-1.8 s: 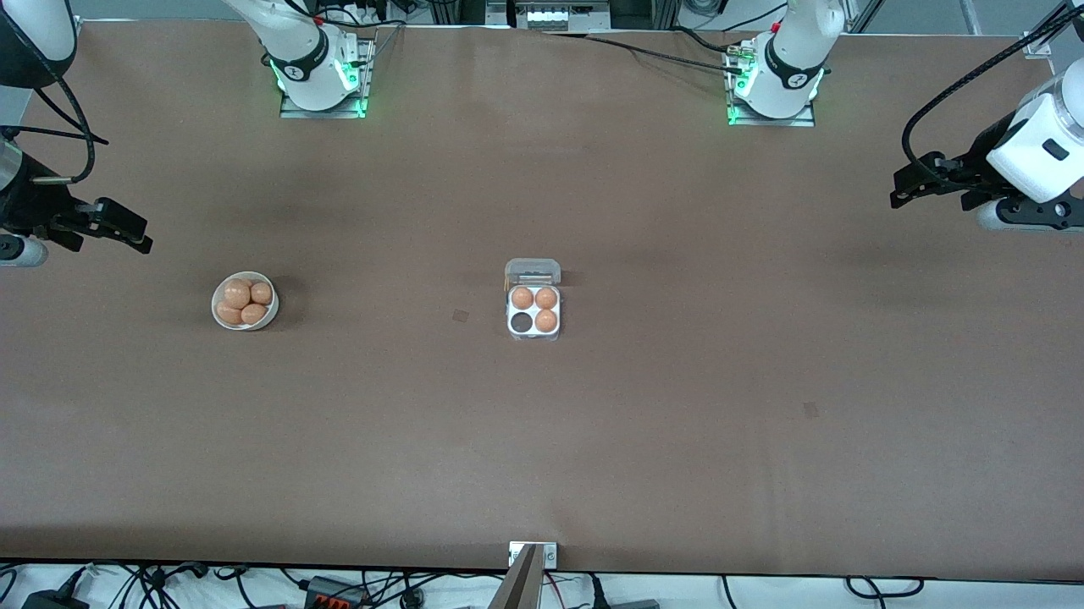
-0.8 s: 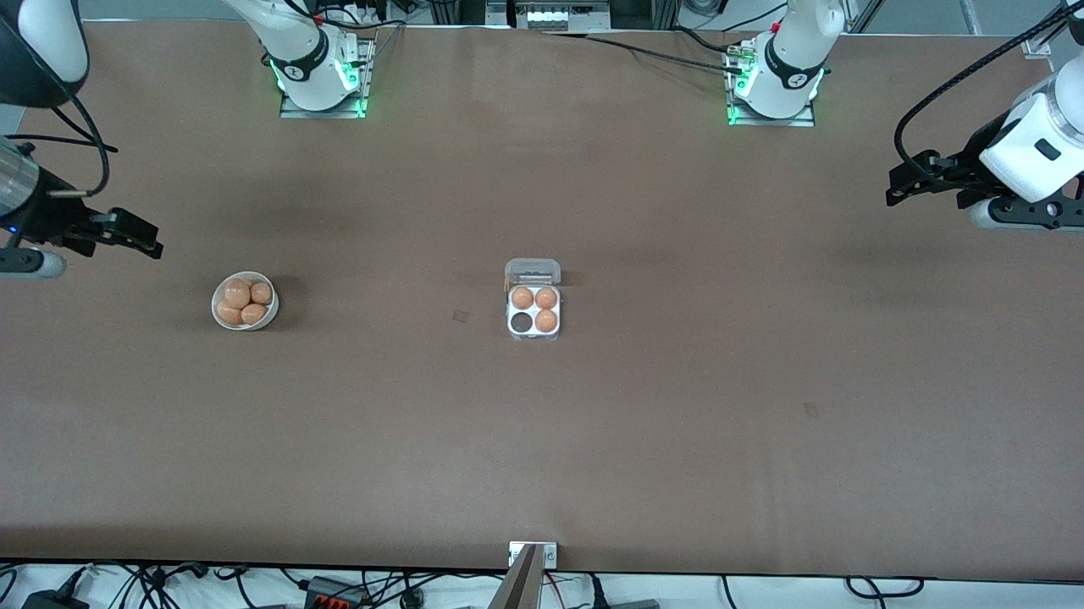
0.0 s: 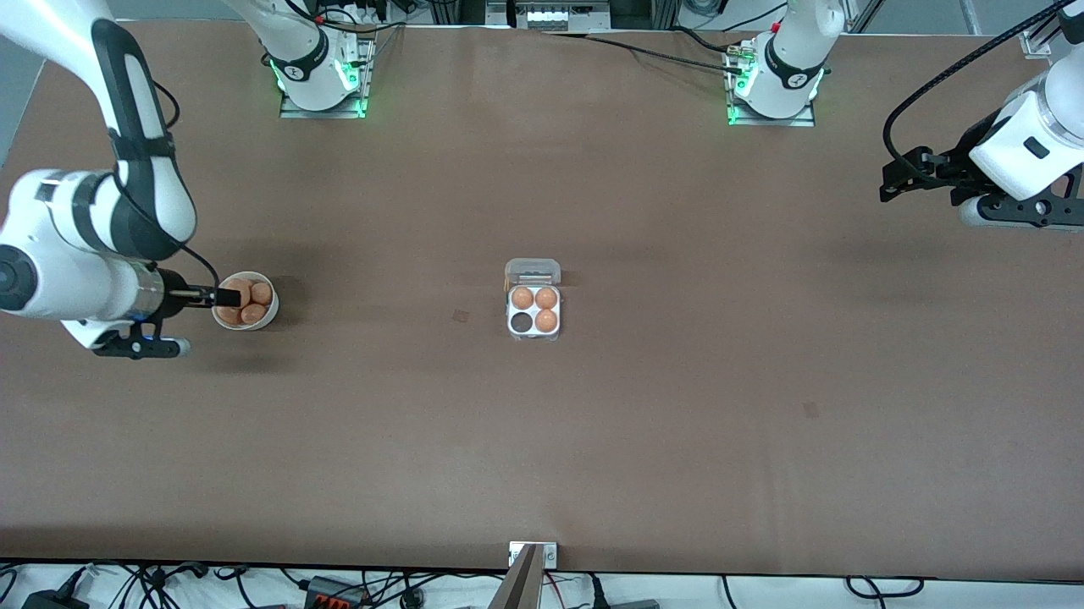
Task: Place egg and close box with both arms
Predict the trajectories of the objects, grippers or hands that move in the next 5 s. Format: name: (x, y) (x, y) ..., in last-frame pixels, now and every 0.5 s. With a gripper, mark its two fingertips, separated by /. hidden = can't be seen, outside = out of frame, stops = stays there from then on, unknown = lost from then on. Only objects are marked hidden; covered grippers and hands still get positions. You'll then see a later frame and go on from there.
brown egg: (237, 294) (237, 294) (237, 294) (237, 294) (237, 294) (236, 295) (257, 302) (357, 310) (447, 305) (491, 309) (509, 314)
robot's right gripper: (186, 298)/(235, 300) (209, 302)/(255, 303) (213, 289)/(254, 291) (209, 288)/(250, 290) (216, 288)/(253, 289) (225, 289)/(246, 289) (233, 301)/(256, 299) (348, 300)/(372, 297) (434, 295)/(458, 293) (478, 300)/(500, 300) (499, 303)/(521, 303)

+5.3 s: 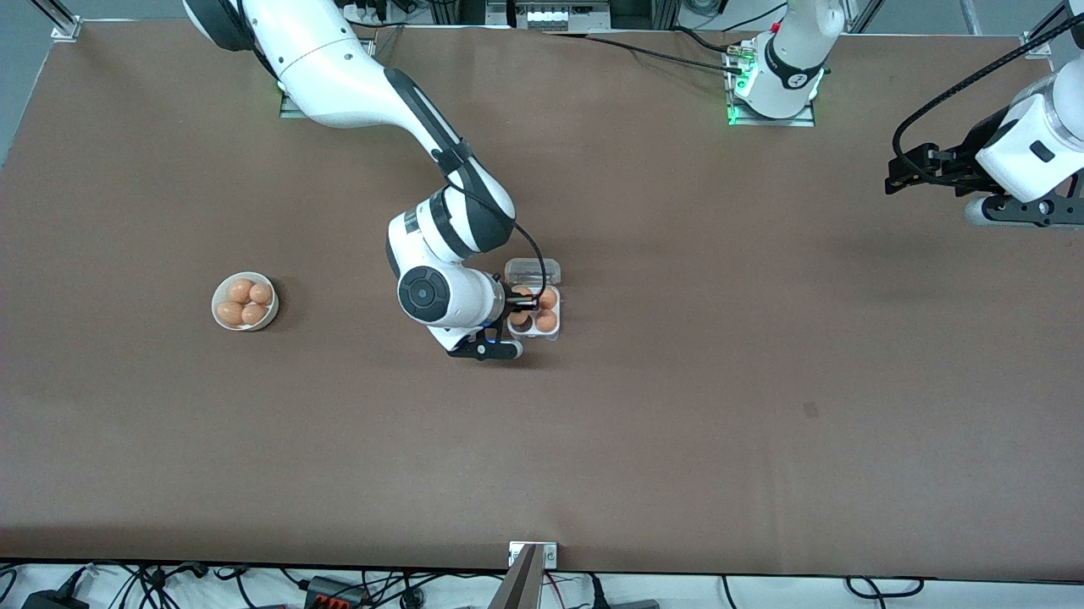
robot's left gripper: (890, 188)/(955, 190) (889, 184)/(953, 186) (880, 169)/(944, 173) (882, 172)/(945, 175) (891, 172)/(954, 174) (878, 172)/(941, 175) (839, 193)/(895, 200) (823, 240)/(873, 252) (847, 253)/(894, 269) (781, 274)/(821, 296) (657, 270)/(697, 279)
robot's right gripper: (506, 304)/(527, 304) (506, 309)/(527, 310) (507, 309)/(533, 311) (489, 307)/(535, 309) (367, 328)/(424, 329) (229, 341)/(287, 347) (90, 330)/(149, 342) (39, 276)/(105, 285) (64, 229)/(130, 233) (60, 218)/(128, 221) (66, 218)/(134, 220)

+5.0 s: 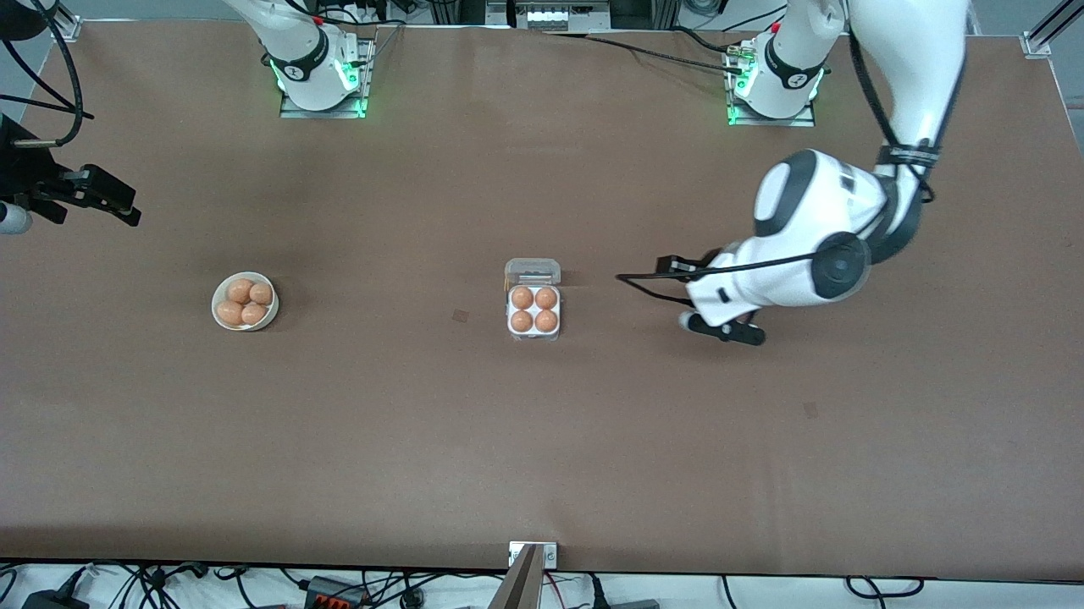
robot's left gripper: (659, 271)/(699, 280) (631, 250)/(636, 250) (565, 223)/(566, 223) (529, 225)/(530, 225) (532, 257)/(532, 257) (539, 283)/(540, 283) (606, 265)/(606, 265) (720, 244)/(743, 246) (846, 223)/(914, 219) (902, 195)/(970, 193) (885, 192)/(951, 192)

